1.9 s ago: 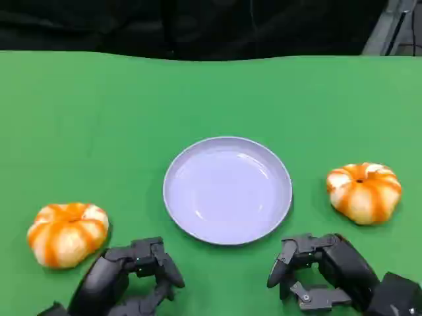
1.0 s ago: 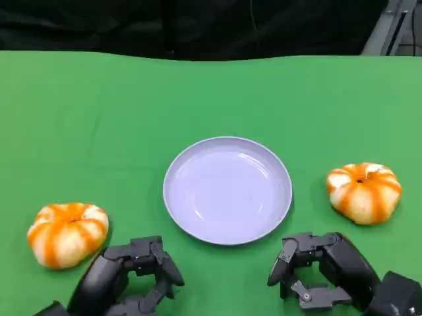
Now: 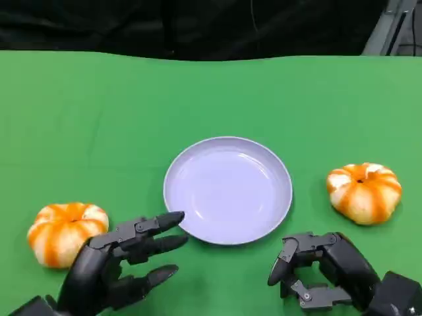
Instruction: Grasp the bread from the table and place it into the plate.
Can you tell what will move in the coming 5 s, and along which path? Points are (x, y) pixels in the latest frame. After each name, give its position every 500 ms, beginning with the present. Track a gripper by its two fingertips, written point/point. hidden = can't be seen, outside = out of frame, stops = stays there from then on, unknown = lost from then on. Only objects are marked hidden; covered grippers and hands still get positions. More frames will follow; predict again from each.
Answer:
left gripper: (178, 267)/(184, 214) (152, 258)/(153, 201) (125, 249)/(122, 187) (102, 243)/(95, 178) (97, 257)/(90, 190) (93, 263)/(87, 196) (89, 260)/(82, 196) (90, 258)/(84, 203) (91, 254)/(88, 207) (88, 252)/(89, 211) (86, 249)/(91, 214)

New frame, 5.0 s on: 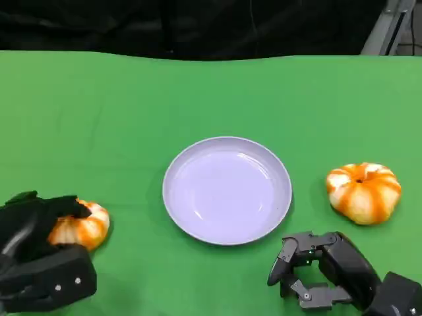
orange-striped round bread: (69, 231) (66, 230) (71, 229) (81, 219) (94, 204) (107, 195) (131, 182) (157, 171) (181, 167) (203, 164) (218, 168)
left gripper: (86, 249)/(91, 214) (86, 246)/(81, 217) (92, 246)/(85, 217) (102, 235)/(95, 209) (112, 221)/(110, 199) (124, 214)/(125, 193) (144, 206)/(148, 186) (168, 199)/(174, 179) (191, 193)/(199, 172) (213, 189)/(222, 167) (226, 191)/(237, 168)
right gripper: (285, 276)/(269, 284) (285, 276)/(268, 284) (284, 276)/(268, 284) (284, 275)/(267, 283) (283, 275)/(267, 283) (283, 275)/(267, 282) (282, 274)/(267, 282) (282, 274)/(266, 281) (281, 273)/(264, 281) (279, 273)/(263, 280) (278, 273)/(260, 281)

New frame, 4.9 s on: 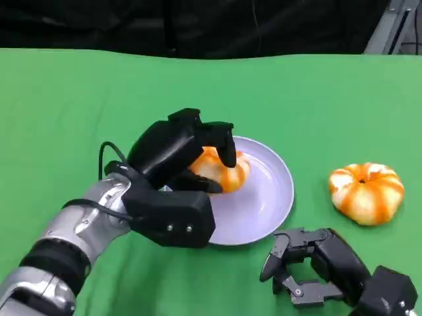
orange-striped round bread: (214, 167) (234, 176) (229, 185) (224, 188) (226, 192) (229, 195) (231, 198) stops
left gripper: (222, 190)/(233, 167) (241, 199)/(252, 176) (237, 205)/(251, 182) (231, 207)/(249, 183) (230, 208)/(251, 181) (231, 196)/(250, 159) (233, 184)/(249, 137) (225, 168)/(236, 111) (207, 152)/(212, 87) (189, 155)/(189, 91) (176, 167)/(169, 103)

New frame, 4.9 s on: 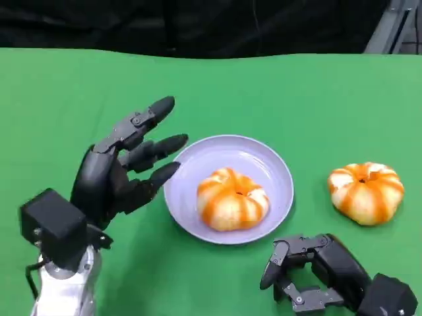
left gripper: (180, 163)/(173, 98) (158, 182)/(154, 122) (145, 205)/(142, 148) (145, 225)/(145, 168) (148, 251)/(145, 194) (150, 260)/(146, 204) (152, 265)/(148, 209) (152, 268)/(153, 221) (152, 271)/(158, 233) (146, 274)/(158, 256) (138, 276)/(156, 283)

